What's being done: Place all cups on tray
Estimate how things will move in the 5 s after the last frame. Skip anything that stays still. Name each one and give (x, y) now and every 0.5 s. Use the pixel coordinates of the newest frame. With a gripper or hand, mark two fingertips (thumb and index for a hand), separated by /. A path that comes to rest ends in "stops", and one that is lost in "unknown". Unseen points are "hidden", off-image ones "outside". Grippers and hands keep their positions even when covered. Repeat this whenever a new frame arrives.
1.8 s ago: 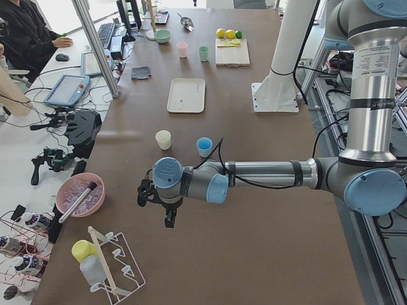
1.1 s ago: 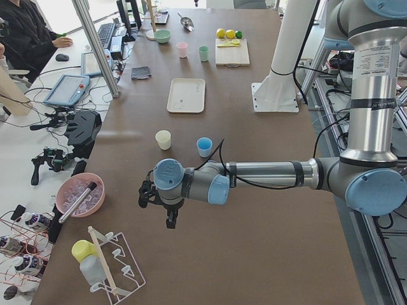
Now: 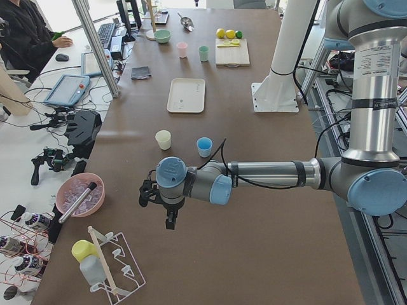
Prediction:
blue cup: (204, 147) (204, 147) (204, 147) (204, 147) (204, 147) (204, 147) (204, 147) (204, 147) (204, 146) (206, 145) (202, 128)
person's hand: (65, 37)/(72, 41) (68, 35)/(75, 38) (71, 32)/(77, 36) (72, 32)/(78, 35) (71, 33)/(78, 37) stops
robot's left gripper: (171, 224)/(176, 201) (170, 221)/(174, 198) (175, 200)/(176, 179) (192, 174)/(191, 156) (205, 157)/(202, 141) (204, 157)/(202, 142) (203, 158)/(202, 143) (204, 159)/(203, 144) (206, 159)/(205, 145) (208, 151)/(208, 150) (207, 139)/(207, 139)

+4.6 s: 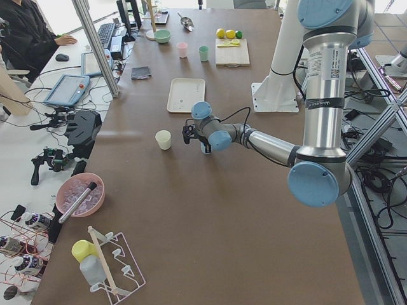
blue cup: (206, 145) (201, 125) (197, 110) (194, 102) stops
robot's left gripper: (208, 150)/(208, 150) (206, 136)/(206, 136) (198, 112)/(198, 111) (195, 104)/(195, 104) (195, 101)/(195, 101) (194, 102)/(194, 102) (193, 106)/(191, 98) (189, 105)/(184, 94) stops
robot's right gripper: (201, 11)/(202, 7) (201, 11)/(201, 6) (197, 14)/(198, 9) (191, 24)/(192, 18) (189, 31)/(191, 25) (187, 33)/(189, 27) (187, 39)/(189, 33) (193, 40)/(194, 35) (200, 41)/(202, 36) (203, 48)/(205, 42) (205, 51)/(206, 44)

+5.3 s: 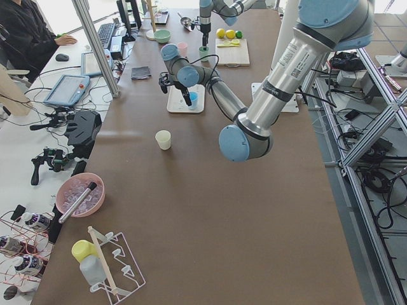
green cup: (203, 53) (203, 53) (203, 54) (199, 62) (197, 69) (197, 75) (197, 77) stops
robot's left gripper: (190, 106)/(186, 94) (190, 105)/(186, 93) (190, 105)/(186, 93) (188, 110)/(186, 97) (187, 122)/(187, 108) (186, 127)/(186, 113) (184, 129)/(184, 114) (175, 138)/(177, 123) (167, 150)/(170, 134) (161, 152)/(165, 138) (164, 151)/(169, 137)
robot's right gripper: (205, 52)/(207, 45) (206, 52)/(206, 50) (204, 51)/(204, 51) (200, 59)/(200, 59) (197, 67)/(197, 67) (199, 73)/(199, 73) (200, 76)/(202, 73) (194, 64)/(198, 59) (188, 51)/(192, 47) stops

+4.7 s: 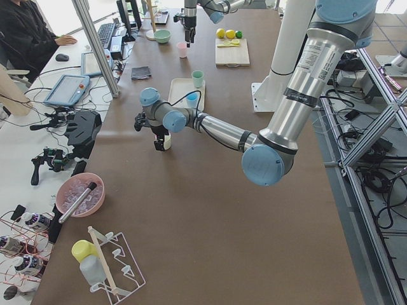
cream cup: (163, 140) (163, 140) (163, 140) (164, 140) (166, 140) (168, 129) (170, 115) (173, 102) (177, 99) stops
person's hand: (70, 36)/(78, 40) (70, 36)/(78, 40) (70, 36)/(78, 40) (70, 36)/(78, 40) (70, 36)/(78, 40) (70, 36)/(77, 40) (70, 36)/(77, 40) (69, 36)/(76, 40) (59, 42)/(64, 44) outside outside
robot's left gripper: (163, 151)/(167, 136) (164, 152)/(168, 138) (162, 153)/(166, 139) (163, 152)/(165, 146) (164, 147)/(165, 146) (165, 138)/(165, 138) (167, 122)/(167, 121) (173, 107)/(173, 107) (180, 103)/(180, 102) stops
robot's right gripper: (189, 49)/(192, 45) (187, 47)/(191, 43) (187, 46)/(190, 41) (187, 45)/(189, 40) (186, 43)/(189, 39) (185, 41)/(188, 37) (184, 37)/(186, 32) (182, 32)/(183, 27) stops

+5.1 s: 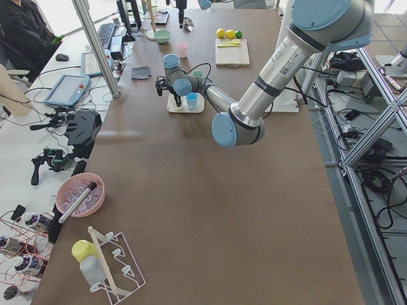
robot's left gripper: (179, 106)/(178, 104) (174, 108)/(172, 96) (165, 110)/(163, 97) (161, 114)/(160, 101) (161, 117)/(160, 104) (161, 117)/(161, 104) (161, 118)/(161, 104) (161, 118)/(161, 104) (161, 118)/(161, 104) (161, 118)/(160, 104) (158, 120)/(158, 106)
robot's right gripper: (181, 30)/(182, 24) (180, 29)/(180, 23) (177, 33)/(177, 27) (178, 39)/(178, 34) (181, 44)/(181, 38) (182, 45)/(182, 39) (183, 47)/(183, 41) (184, 48)/(184, 43) (183, 47)/(183, 46) (182, 44)/(182, 44) (179, 48)/(179, 48)

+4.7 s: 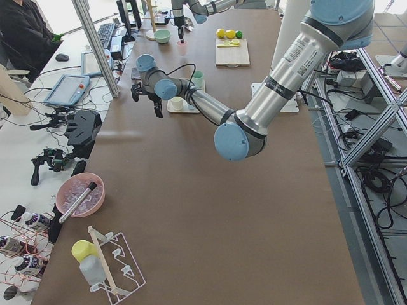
pink cup: (182, 48) (181, 58) (180, 67) (184, 75) (184, 78) stops
robot's left gripper: (160, 118)/(159, 105) (157, 123)/(158, 109) (157, 128)/(158, 114) (157, 129)/(158, 115) (158, 131)/(158, 116) (158, 132)/(159, 118) (156, 136)/(157, 121) (153, 158)/(155, 141) (147, 174)/(151, 157) (146, 194)/(153, 175) (158, 212)/(163, 190)
robot's right gripper: (180, 44)/(180, 44) (179, 52)/(179, 52) (181, 66)/(181, 65) (185, 73)/(185, 73) (185, 76)/(185, 75) (183, 76)/(184, 73) (180, 57)/(181, 52) (186, 42)/(187, 38) (189, 35)/(191, 31) (201, 24)/(199, 19) (210, 17)/(208, 13)

